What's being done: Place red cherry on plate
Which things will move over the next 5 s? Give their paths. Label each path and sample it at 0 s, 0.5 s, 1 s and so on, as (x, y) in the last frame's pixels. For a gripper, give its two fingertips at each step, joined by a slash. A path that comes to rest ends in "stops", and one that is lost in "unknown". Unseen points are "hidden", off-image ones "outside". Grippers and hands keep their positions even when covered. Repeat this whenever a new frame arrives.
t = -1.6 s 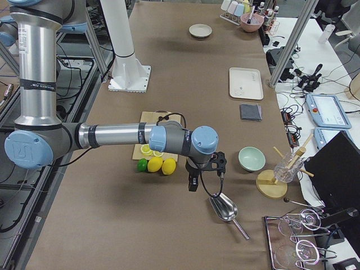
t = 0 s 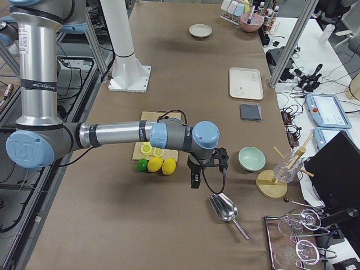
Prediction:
robot's left gripper: outside outside outside outside outside outside outside/(203, 2) (209, 12)/(207, 17) (208, 20)/(206, 24) (205, 22)/(203, 27) (203, 25)/(202, 29)

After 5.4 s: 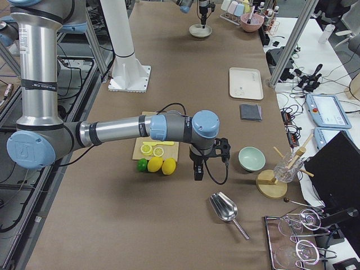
round cream plate: (200, 30) (201, 31) (206, 29) (210, 40) (213, 56) (207, 70) (200, 79) stops
robot's left gripper: (203, 27)/(201, 30) (202, 28)/(202, 29) (204, 24)/(204, 25) (212, 28)/(212, 28) (210, 48)/(211, 48) (199, 70)/(199, 70) (195, 74)/(195, 74) (194, 71)/(195, 73) (199, 61)/(201, 65) (207, 53)/(208, 57) (207, 51)/(207, 55)
robot's right gripper: (196, 158)/(197, 177) (196, 155)/(197, 175) (197, 154)/(198, 174) (196, 154)/(198, 173) (196, 153)/(197, 172) (196, 152)/(197, 171) (201, 143)/(202, 163) (202, 117)/(200, 133) (186, 110)/(184, 124) (170, 102)/(167, 115) (165, 104)/(163, 116)

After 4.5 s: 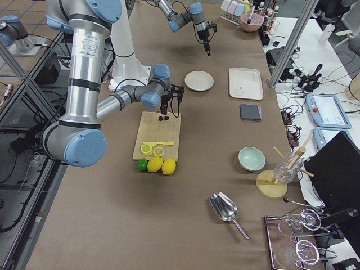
pair of dark red cherries: (164, 118) (164, 118) (164, 118) (164, 117) (166, 113) (172, 102) (185, 85) (194, 76) (194, 78) stops
robot's left gripper: (207, 53)/(208, 57) (207, 51)/(207, 55) (207, 50)/(207, 55) (207, 51)/(207, 55) (207, 51)/(207, 55) (210, 47)/(210, 52) (215, 39)/(215, 44) (214, 30)/(215, 36) (215, 27)/(215, 33) (214, 26)/(215, 32) (214, 19)/(213, 25)
robot's right gripper: (169, 102)/(167, 115) (165, 104)/(163, 116) (166, 107)/(166, 119) (168, 113)/(168, 119) (169, 115)/(169, 115) (175, 104)/(175, 104) (190, 78)/(190, 78) (200, 73)/(200, 73) (198, 76)/(198, 76) (197, 74)/(197, 77) (198, 69)/(197, 78)

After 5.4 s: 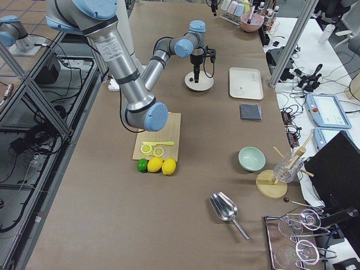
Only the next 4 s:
robot's left gripper: (214, 7)/(213, 13) (208, 1)/(207, 6) outside/(203, 4) outside/(201, 3) outside outside stops
robot's right gripper: (199, 78)/(199, 87) (205, 102)/(207, 113) (202, 131)/(205, 146) (195, 156)/(197, 175) (200, 172)/(202, 192) (200, 173)/(202, 194) (201, 172)/(203, 192) (202, 171)/(204, 191) (202, 169)/(204, 189)

